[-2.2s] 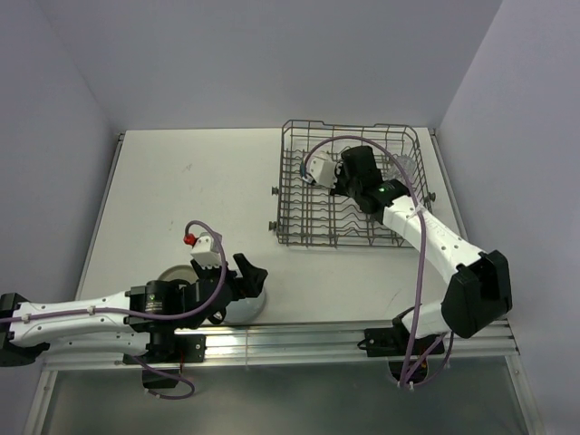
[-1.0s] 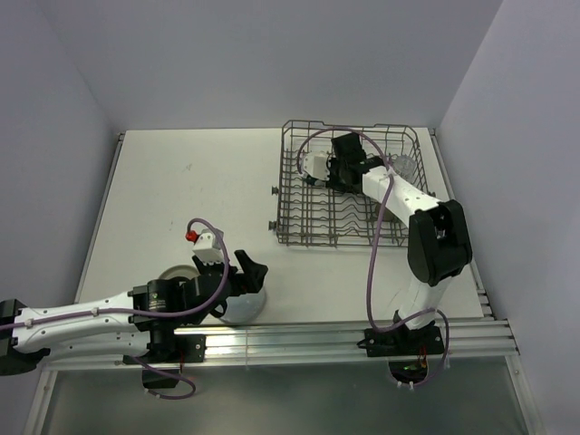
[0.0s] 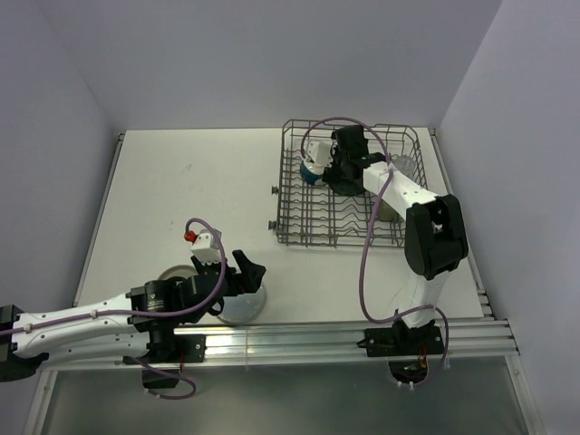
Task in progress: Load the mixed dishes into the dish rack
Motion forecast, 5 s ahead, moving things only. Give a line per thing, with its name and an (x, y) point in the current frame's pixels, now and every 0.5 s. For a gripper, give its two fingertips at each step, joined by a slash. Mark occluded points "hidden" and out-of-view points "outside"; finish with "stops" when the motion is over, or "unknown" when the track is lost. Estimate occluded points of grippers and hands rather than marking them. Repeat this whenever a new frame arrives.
pale blue plate: (237, 296) (237, 296) (237, 296) (237, 296) (237, 296) (237, 296) (237, 296) (237, 296) (236, 297) (225, 298) (234, 284)
robot's left gripper: (235, 268)/(263, 266) (227, 271)/(258, 265) (239, 275)/(269, 265) (236, 290)/(266, 279) (236, 294)/(264, 287) (237, 293)/(264, 290) (243, 272)/(278, 263) (196, 259)/(225, 244) (192, 263)/(217, 248) stops
robot's right gripper: (349, 174)/(357, 146) (342, 159)/(358, 131) (325, 168)/(357, 156) (360, 189)/(397, 193) (377, 208)/(412, 214) (376, 219)/(407, 224) (344, 247)/(365, 253) (300, 279)/(321, 285) (255, 291)/(273, 298) (241, 295)/(241, 295) (247, 282)/(247, 282)

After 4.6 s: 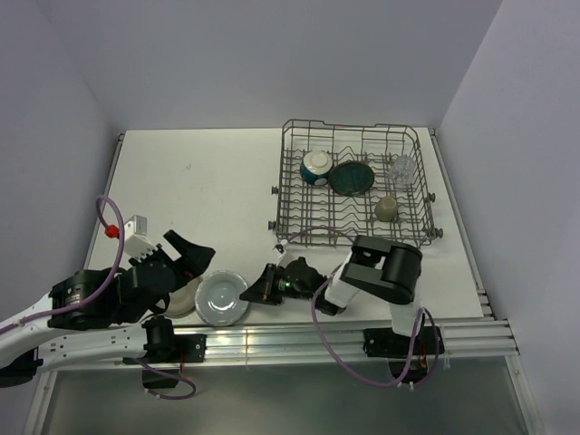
pale blue plate: (222, 298) (246, 268) (311, 213) hidden hidden (357, 190) (355, 192) stops
robot's left gripper: (188, 264)/(212, 249) (191, 266)/(215, 251) (199, 267)/(224, 253) (213, 269)/(241, 258) (226, 274)/(255, 267) (240, 276)/(270, 272) (237, 271)/(267, 267) (238, 270)/(267, 267) (239, 270)/(269, 267) (203, 259)/(235, 245) (167, 255)/(192, 232)
robot's right gripper: (242, 296)/(242, 296) (257, 271)/(257, 271) (347, 210)/(347, 210) (370, 182)/(370, 182) (358, 185)/(358, 185) (360, 186)/(360, 186) (358, 186)/(358, 186) (355, 189)/(355, 186) (351, 184)/(360, 155) (319, 157)/(352, 139) (247, 264)/(270, 252)

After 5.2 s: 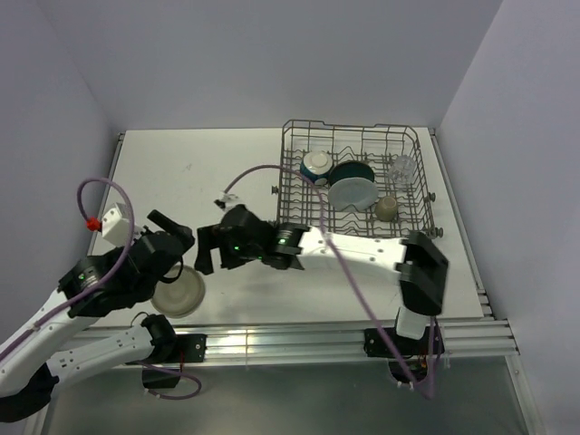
beige plate: (178, 291) (178, 291) (178, 291) (178, 291) (204, 294) (229, 297) (240, 282) (262, 244) (290, 217) (305, 225) (305, 243)
robot's left gripper: (163, 251)/(187, 228) (118, 243)/(127, 221) (115, 243)/(122, 223) (112, 245)/(118, 226) (120, 247)/(128, 228) (134, 246)/(145, 228) (142, 246)/(154, 228) (159, 247)/(173, 229) (203, 239)/(225, 226) (257, 232)/(276, 242) (266, 234)/(282, 251)
robot's right gripper: (197, 265)/(227, 256) (185, 275)/(214, 271) (191, 273)/(213, 271) (201, 278)/(205, 277) (230, 278)/(230, 278) (254, 274)/(254, 274) (251, 258)/(251, 258) (269, 232)/(269, 232) (327, 182)/(327, 182) (330, 205)/(330, 205) (326, 219)/(326, 219)

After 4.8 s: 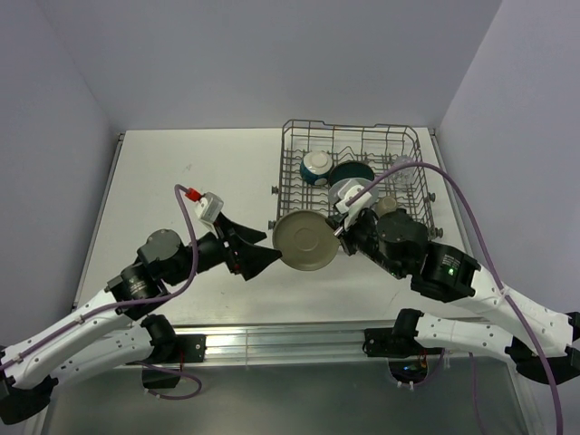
beige plate: (305, 240) (304, 249) (304, 257) (312, 245) (318, 219) (333, 210) (344, 215) (350, 218) (354, 220) (353, 222) (348, 218)
robot's left gripper: (265, 234)/(280, 251) (270, 238)/(284, 257) (290, 253)/(295, 268) (299, 239)/(302, 242) (310, 211)/(313, 214) (324, 203)/(327, 207) (336, 211)/(338, 215) (346, 208)/(347, 212) (351, 214)/(351, 218) (351, 205)/(356, 223) (345, 197)/(354, 218)
robot's right gripper: (327, 217)/(327, 217) (325, 223)/(325, 223) (325, 228)/(325, 228) (329, 230)/(350, 212) (400, 212)/(432, 212) (398, 216)/(429, 217) (396, 218)/(427, 219) (401, 218)/(432, 220) (401, 218)/(432, 220) (398, 219)/(430, 220) (395, 221)/(427, 221)

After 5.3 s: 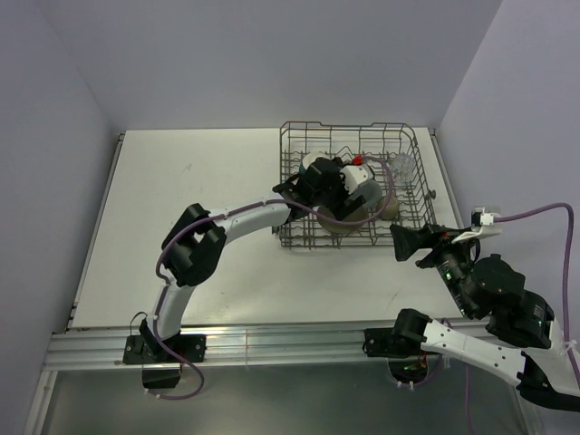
robot's left gripper: (339, 182)/(354, 208) (338, 179)/(354, 204) (321, 169)/(340, 194) (296, 153)/(309, 174) (307, 178)/(315, 197) (315, 186)/(322, 204) (323, 191)/(330, 210) (328, 200)/(333, 217) (331, 205)/(334, 215) (333, 212)/(334, 215) (325, 212)/(327, 215)

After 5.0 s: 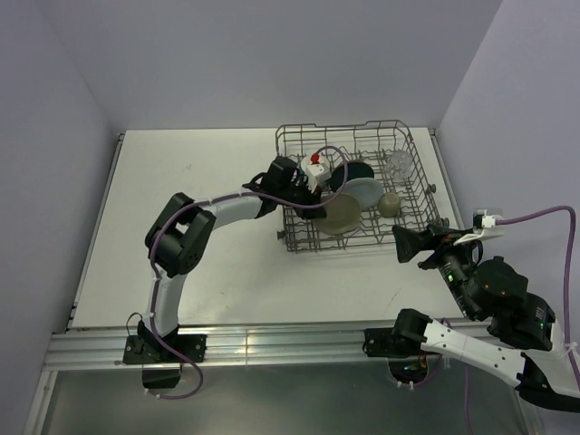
beige plate: (336, 214) (347, 212) (357, 216) (357, 208) (359, 208) (359, 205) (359, 204) (361, 207) (361, 210) stops
robot's left gripper: (324, 212)/(326, 215) (335, 214)/(338, 217) (343, 212)/(346, 215) (345, 209)/(347, 212) (348, 209)/(351, 212) (348, 205)/(351, 208) (346, 204)/(349, 207) (348, 207)/(351, 210) (347, 209)/(349, 213) (342, 210)/(348, 216) (335, 205)/(348, 219)

